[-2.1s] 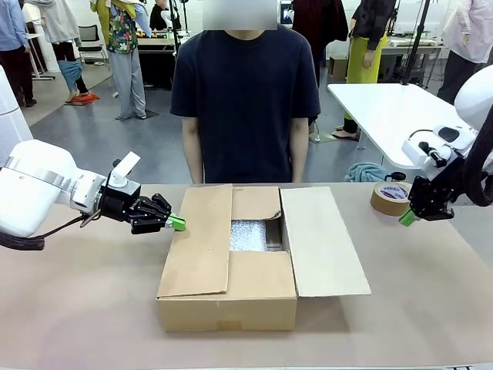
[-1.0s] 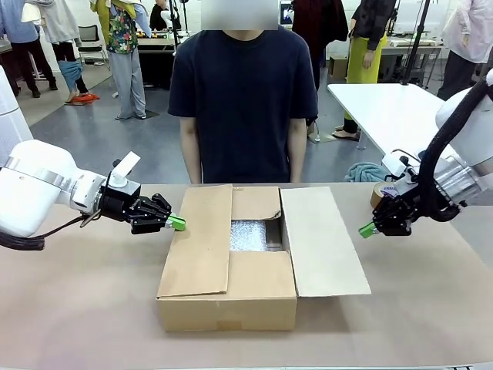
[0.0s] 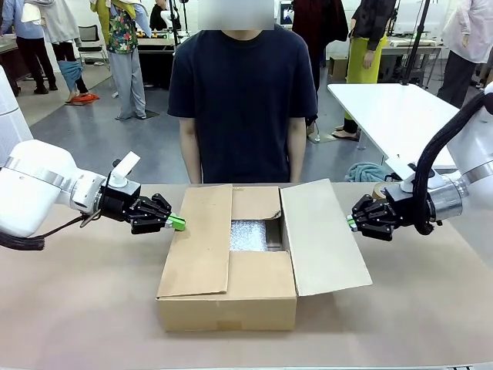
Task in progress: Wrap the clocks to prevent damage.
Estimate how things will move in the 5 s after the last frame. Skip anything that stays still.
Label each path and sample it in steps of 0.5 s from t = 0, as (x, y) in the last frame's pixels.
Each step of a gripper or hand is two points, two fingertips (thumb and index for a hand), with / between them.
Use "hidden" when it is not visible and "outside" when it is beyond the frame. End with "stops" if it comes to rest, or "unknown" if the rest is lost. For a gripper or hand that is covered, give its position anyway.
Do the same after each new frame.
roll of brown packing tape: (391, 199) (391, 199) (391, 199) (391, 199) (391, 199) (391, 199) (391, 198) (366, 191) (307, 173) (246, 137) (230, 152)
hand on the left: outside outside outside outside outside outside outside outside (227, 173)/(222, 182) (234, 116)/(236, 123) (229, 132)/(231, 142)
hand on the right: outside outside outside outside outside (343, 185)/(353, 191) (380, 182)/(393, 187) (361, 179)/(373, 187) (309, 157)/(316, 170) (246, 116)/(249, 129) (232, 125)/(234, 139)
robot's right gripper: (336, 227)/(336, 227) (307, 219)/(307, 219) (298, 213)/(298, 213) (282, 212)/(282, 213) (274, 223)/(274, 223) stops

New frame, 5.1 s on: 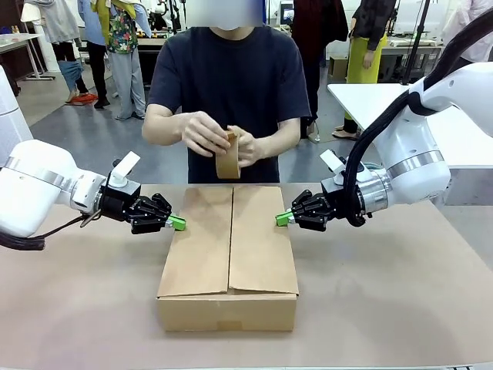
roll of brown packing tape: (227, 155) (228, 170) (229, 186) (229, 190) (229, 189) (228, 190) (228, 184) (228, 177) (228, 174) (230, 170) (232, 171)
hand on the left: (228, 135)/(230, 146) (223, 198)/(224, 208) (218, 261)/(219, 271) (220, 293)/(221, 304) (229, 296)/(228, 311) (244, 285)/(233, 310) (251, 281)/(236, 312) (252, 281)/(236, 314) (252, 281)/(236, 314) (252, 281)/(237, 314) (252, 283)/(238, 318)
hand on the right: (229, 127)/(231, 141) (228, 146)/(236, 162) (226, 165)/(241, 183) (226, 174)/(243, 192) (227, 174)/(243, 193) (227, 173)/(242, 193) (227, 165)/(238, 182) (226, 156)/(233, 169) (226, 151)/(233, 164) (228, 147)/(235, 158) (231, 156)/(239, 164)

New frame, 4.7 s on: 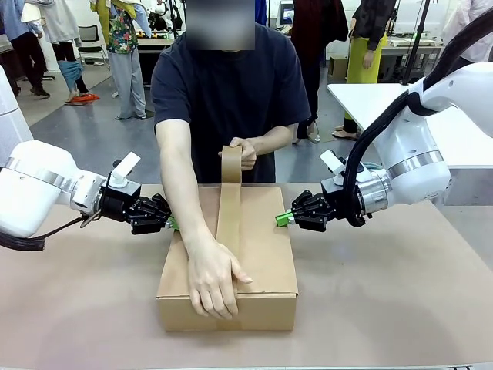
roll of brown packing tape: (231, 165) (232, 176) (233, 182) (232, 183) (317, 191) (387, 197) (389, 200) stops
hand on the left: (252, 281)/(237, 314) (252, 284)/(238, 321) (257, 237)/(245, 261) (243, 183)/(246, 198) (238, 183)/(242, 196) (230, 184)/(234, 195) (206, 185)/(205, 196) (192, 185)/(189, 196) (193, 185)/(188, 197) (187, 195)/(181, 211) (182, 196)/(180, 215)
hand on the right: (230, 145)/(237, 153) (231, 163)/(240, 171) (232, 171)/(240, 178) (227, 166)/(239, 178) (309, 174)/(322, 182) (363, 182)/(376, 187) (307, 184)/(313, 193) (283, 185)/(287, 195) (275, 183)/(283, 195) (280, 194)/(285, 211) (280, 187)/(288, 216)
robot's left gripper: (185, 226)/(185, 226) (185, 226)/(185, 226) (185, 226)/(185, 226) (185, 226)/(185, 226) (185, 226)/(185, 226) (185, 226)/(185, 226) (185, 226)/(185, 226) (164, 208)/(164, 208) (100, 159)/(100, 159) (103, 163)/(103, 162) (103, 163)/(103, 163)
robot's right gripper: (277, 222)/(277, 222) (277, 222)/(277, 222) (277, 222)/(277, 222) (277, 222)/(277, 222) (277, 222)/(277, 222) (277, 222)/(277, 222) (276, 222)/(277, 222) (295, 212)/(295, 212) (346, 174)/(346, 174) stops

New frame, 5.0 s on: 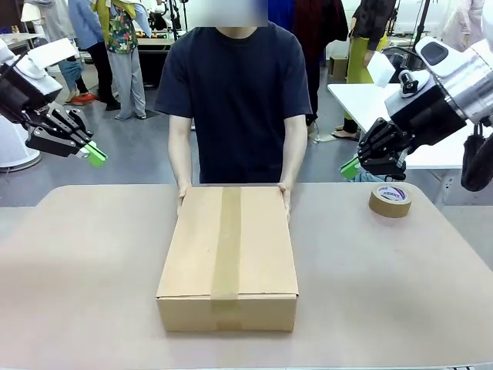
brown cardboard box: (229, 259) (226, 228) (250, 187) (304, 150) (349, 127) (382, 113) (409, 115) (418, 115) (421, 121) stops
hand on the left: (182, 196)/(180, 215) (191, 171)/(182, 189) (207, 144)/(200, 161) (251, 123)/(257, 138) (304, 113)/(319, 124) (350, 108)/(367, 116) (389, 108)/(398, 117) (405, 109)/(416, 118) (404, 120)/(414, 129) stops
hand on the right: (280, 187)/(288, 216) (272, 167)/(281, 192) (276, 143)/(286, 161) (301, 117)/(306, 130) (321, 102)/(326, 112) (337, 94)/(346, 101) (366, 94)/(374, 103) (381, 93)/(387, 103) (383, 102)/(391, 109) stops
robot's left gripper: (103, 163)/(103, 163) (98, 166)/(106, 158) (92, 171)/(105, 160) (82, 170)/(108, 151) (80, 170)/(108, 150) (72, 132)/(103, 117) (67, 139)/(96, 126) stops
robot's right gripper: (344, 174)/(344, 175) (344, 168)/(345, 178) (348, 167)/(348, 181) (352, 160)/(353, 186) (353, 160)/(355, 187) (362, 127)/(364, 145) (376, 131)/(376, 145) stops

